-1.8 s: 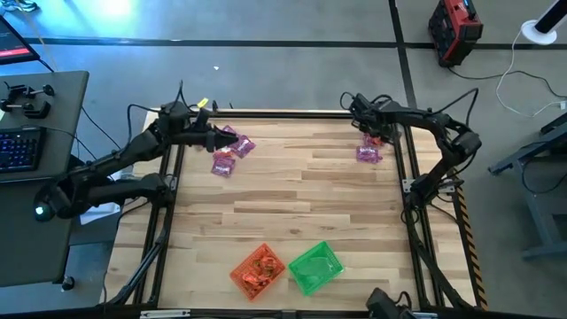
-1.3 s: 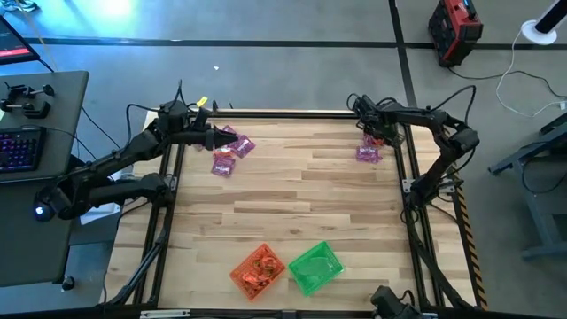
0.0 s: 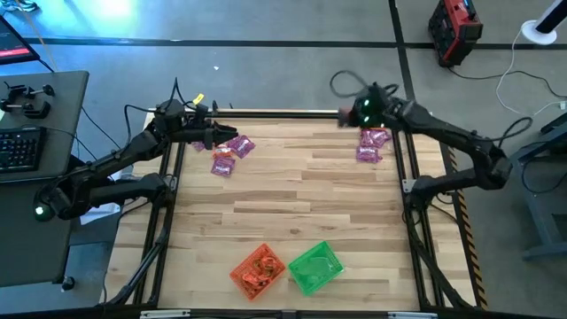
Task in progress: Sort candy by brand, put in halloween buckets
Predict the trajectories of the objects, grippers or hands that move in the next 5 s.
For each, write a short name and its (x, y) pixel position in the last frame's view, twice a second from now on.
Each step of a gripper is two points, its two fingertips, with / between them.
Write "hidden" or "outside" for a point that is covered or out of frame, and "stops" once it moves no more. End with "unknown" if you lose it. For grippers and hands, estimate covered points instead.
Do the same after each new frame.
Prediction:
orange candy packet: (344, 118) (312, 173) (280, 229) (254, 273) stops
robot's left gripper: (236, 130)/(238, 134) (243, 144)/(244, 144) (247, 148)/(249, 149) (247, 149)/(249, 150) (246, 152)/(249, 153) (230, 154)/(240, 157) (218, 148)/(227, 155) (223, 149)/(230, 154) (226, 149)/(227, 150) (226, 150)/(226, 150) (233, 150)/(236, 159)
robot's right gripper: (345, 121)/(345, 121) (299, 224)/(299, 224) (262, 271)/(262, 270) (259, 277)/(256, 265) (314, 239)/(311, 227) (316, 198)/(320, 187) (314, 180)/(321, 173) (315, 176)/(322, 168) (316, 179)/(322, 171) (317, 173)/(323, 165) (317, 170)/(324, 163)

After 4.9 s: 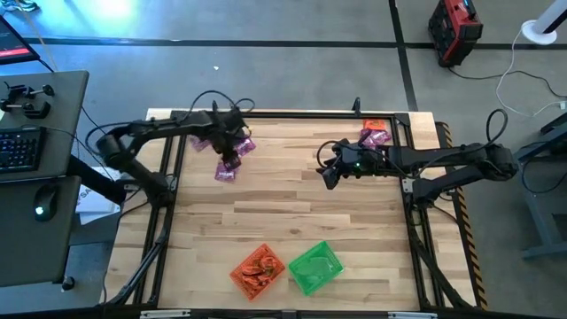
orange and white candy packet: (229, 159) (228, 158) (227, 157) hidden (244, 202) (256, 253) (259, 276) stops
robot's left gripper: (231, 153)/(234, 159) (232, 152)/(235, 162) (233, 157)/(233, 158) (235, 150)/(235, 151) (255, 219)/(255, 219) (259, 271)/(260, 273) (260, 263)/(265, 271) (256, 184)/(262, 190) (247, 143)/(250, 147) (245, 138)/(249, 141) (246, 138)/(250, 141)
robot's right gripper: (317, 170)/(324, 163) (317, 170)/(324, 163) (317, 170)/(324, 163) (324, 175)/(331, 168) (345, 182)/(352, 175) (346, 195)/(350, 184) (346, 198)/(350, 187) (341, 156)/(352, 154) (368, 121)/(369, 122) (373, 123)/(373, 123) (369, 126)/(369, 126)

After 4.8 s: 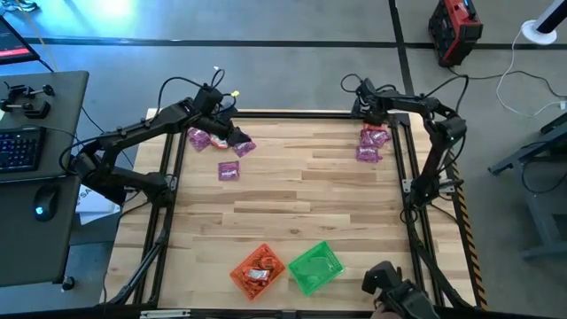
orange candy packet: (375, 125) (357, 130) (334, 154) (333, 180) (345, 200) (346, 199) (346, 199) (332, 191) (318, 183) (301, 208) (283, 234)
purple candy packet: (369, 138) (364, 141) (359, 143) stops
robot's left gripper: (246, 137)/(250, 140) (246, 136)/(250, 140) (246, 137)/(250, 140) (244, 140)/(248, 144) (244, 141)/(248, 144) (269, 161)/(270, 165) (281, 195)/(281, 200) (272, 185)/(269, 190) (239, 167)/(236, 175) (232, 168)/(232, 177) (232, 171)/(231, 179)
robot's right gripper: (371, 124)/(371, 124) (353, 129)/(353, 129) (327, 153)/(327, 153) (340, 194)/(340, 194) (350, 191)/(350, 191) (350, 192)/(356, 191) (346, 193)/(354, 188) (348, 195)/(353, 193) (324, 179)/(324, 179) (287, 234)/(287, 234) (263, 257)/(263, 257)

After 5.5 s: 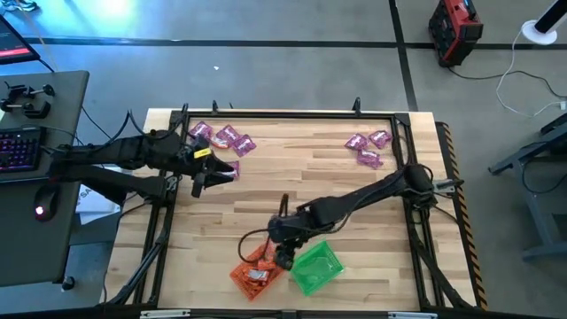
orange and white candy packet: (219, 142) (219, 142) (219, 142) (219, 142) (220, 141) (222, 135) (230, 176) (240, 228) (250, 280) stops
robot's left gripper: (233, 169)/(233, 178) (245, 172)/(250, 178) (216, 138)/(225, 141) (208, 138)/(217, 141) (215, 139)/(216, 139) (218, 124)/(218, 124) (240, 202)/(240, 202) (253, 263)/(253, 264) (255, 258)/(254, 266) (227, 162)/(234, 169) (222, 162)/(230, 169)
robot's right gripper: (278, 257)/(282, 247) (331, 224)/(337, 215) (328, 214)/(332, 206) (319, 205)/(324, 199) (318, 201)/(323, 196) (318, 201)/(323, 195) (318, 194)/(323, 187) (318, 194)/(323, 187) (320, 199)/(325, 191) (319, 194)/(325, 188) (316, 187)/(323, 185)

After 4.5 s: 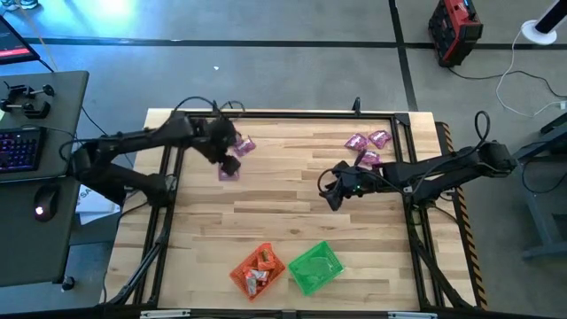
purple candy packet: (229, 171) (229, 171) (228, 171) (230, 173) (237, 179) (237, 179) (237, 179) (238, 179) (240, 177) hidden (291, 240)
robot's left gripper: (227, 162)/(234, 169) (222, 162)/(230, 169) (225, 161)/(232, 168) (227, 164)/(228, 164) (242, 160)/(242, 160) (242, 171)/(244, 174) (247, 174)/(255, 181) (242, 176)/(251, 182) (245, 173)/(248, 176) (250, 172)/(250, 172) (283, 210)/(283, 210)
robot's right gripper: (319, 194)/(325, 188) (316, 187)/(323, 185) (310, 179)/(316, 179) (310, 182)/(316, 181) (317, 191)/(317, 187) (323, 197)/(325, 191) (320, 205)/(324, 200) (320, 204)/(324, 198) (320, 201)/(324, 195) (320, 202)/(324, 197) (334, 182)/(334, 176)

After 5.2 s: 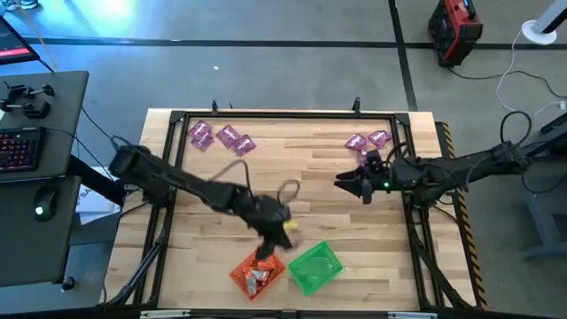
purple candy packet: (291, 240) (304, 268) (312, 273) stops
purple candy packet: (357, 143) (357, 143) (357, 143) (357, 143) (357, 143) (356, 143) (355, 142) (349, 140) (347, 140) (346, 140) (344, 136)
robot's left gripper: (291, 246)/(291, 246) (306, 267)/(306, 267) (300, 246)/(298, 254) (239, 148)/(245, 154) (256, 146)/(259, 151) (262, 145)/(266, 149) (263, 145)/(267, 149) (263, 146)/(268, 151) (264, 147)/(268, 152) (264, 149)/(268, 154) (258, 147)/(261, 153)
robot's right gripper: (335, 182)/(336, 177) (336, 188)/(340, 183) (336, 188)/(339, 182) (336, 176)/(341, 171) (359, 148)/(369, 151) (360, 139)/(369, 144) (360, 141)/(369, 145) (357, 136)/(363, 140) (350, 140)/(357, 144) (346, 144)/(352, 148) (349, 142)/(349, 142)

